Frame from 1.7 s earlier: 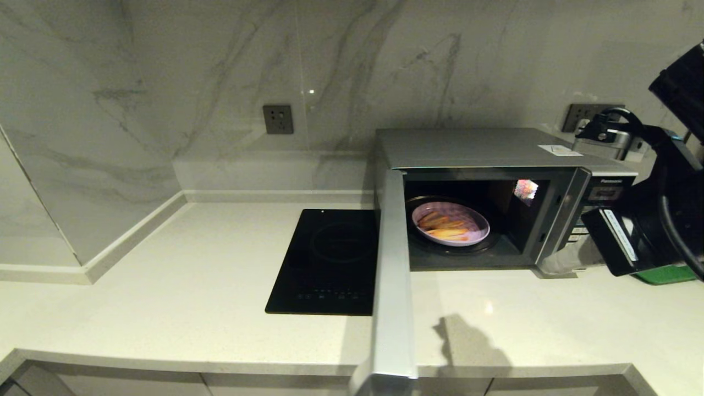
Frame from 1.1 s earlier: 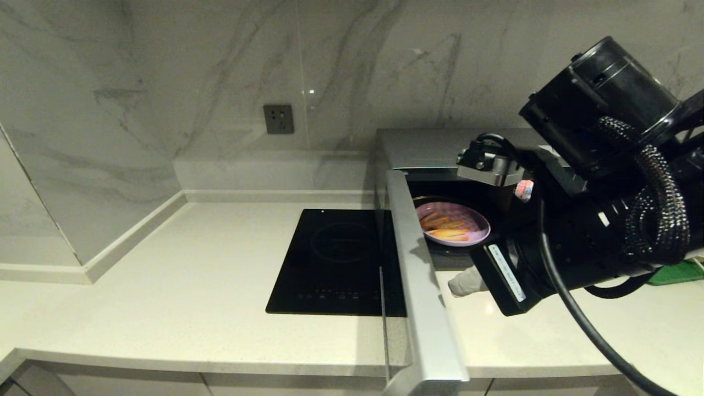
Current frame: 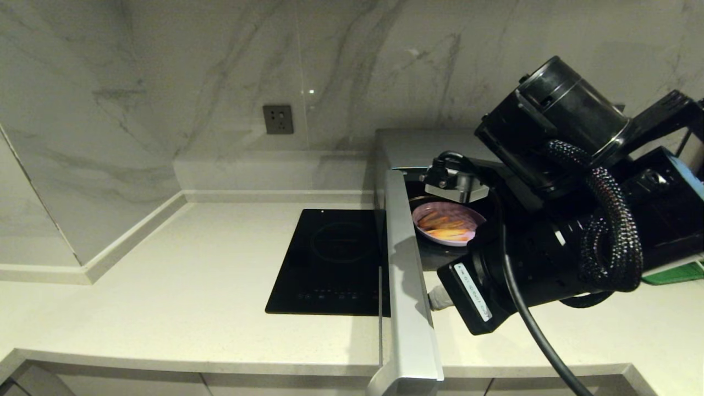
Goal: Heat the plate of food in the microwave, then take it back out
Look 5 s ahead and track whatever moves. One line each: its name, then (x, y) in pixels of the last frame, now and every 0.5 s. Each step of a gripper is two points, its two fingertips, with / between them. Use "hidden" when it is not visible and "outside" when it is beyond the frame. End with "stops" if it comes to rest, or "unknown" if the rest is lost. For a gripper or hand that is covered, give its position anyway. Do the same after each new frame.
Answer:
robot's right gripper: (421, 296)/(422, 296) (425, 292)/(427, 292) (435, 273)/(436, 272) (494, 221)/(496, 222) (498, 218)/(525, 241) (468, 221)/(501, 246) (463, 233)/(498, 258) stops

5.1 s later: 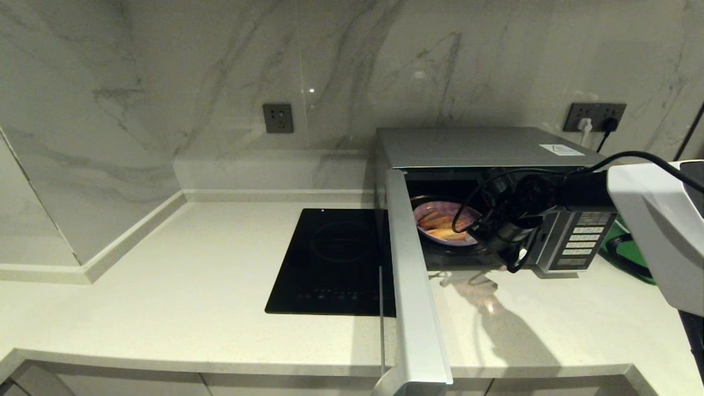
purple plate of fries: (451, 223) (451, 223) (452, 225) (453, 227) (454, 229) (457, 224) (466, 235) (490, 246) (549, 266) (636, 290) (697, 314)
robot's right gripper: (463, 235)/(494, 263) (464, 236)/(493, 262) (475, 246)/(481, 251) (480, 247)/(481, 248) (483, 239)/(484, 241) (486, 234)/(487, 235) (498, 246)/(499, 247) (518, 257)/(519, 258) (585, 288)/(586, 290) (692, 316)/(694, 318) outside

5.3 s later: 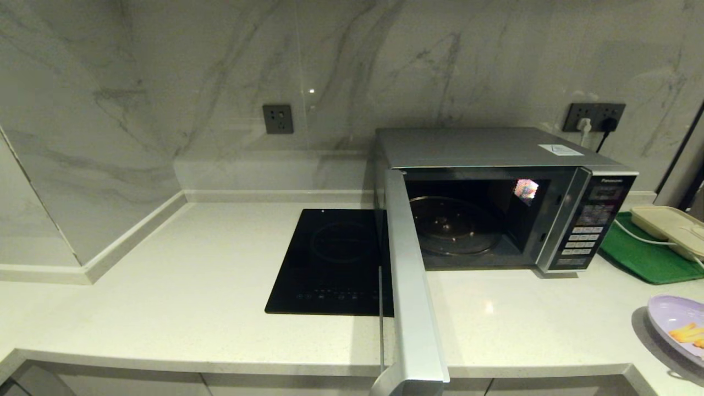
robot's right gripper: outside outside outside outside outside outside outside (566, 191)/(568, 191) (426, 238)/(427, 238) (375, 289)/(377, 288) (360, 308)/(362, 307)

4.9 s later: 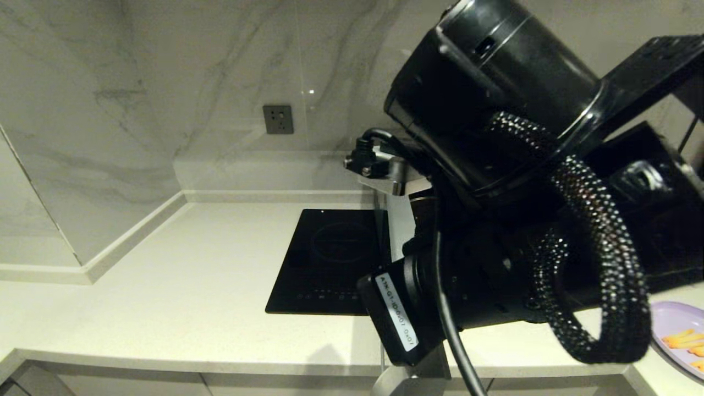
silver microwave door with dark window: (406, 280) (423, 282) (474, 280) (497, 258) (494, 235) (495, 237) (489, 229) (487, 226) stops
robot's right gripper: (360, 306)/(362, 305) (387, 300)/(389, 299) (459, 258)/(461, 258) (551, 253)/(553, 254) (554, 224)/(556, 225) (552, 208)/(554, 209) (560, 201)/(561, 201) (556, 188)/(558, 189) (554, 179)/(555, 180) (550, 176)/(551, 177) (504, 190)/(505, 191)

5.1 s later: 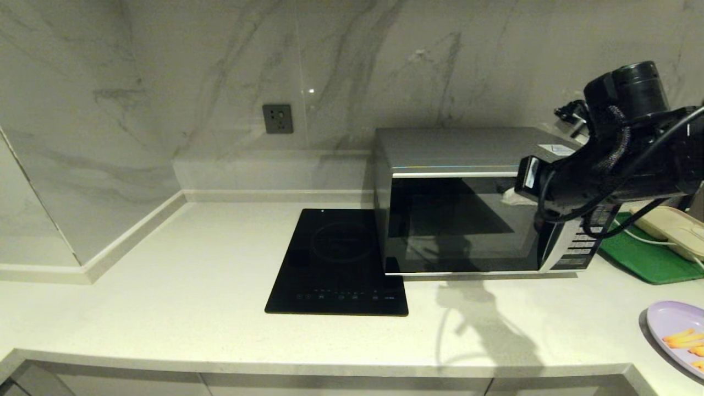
robot's right gripper: (495, 192)/(497, 193) (457, 194)/(458, 194) (426, 192)/(427, 192) (406, 187)/(408, 187) (398, 174)/(399, 174) (399, 175)/(400, 176) (429, 177)/(430, 177) (630, 160)/(632, 160) outside stops

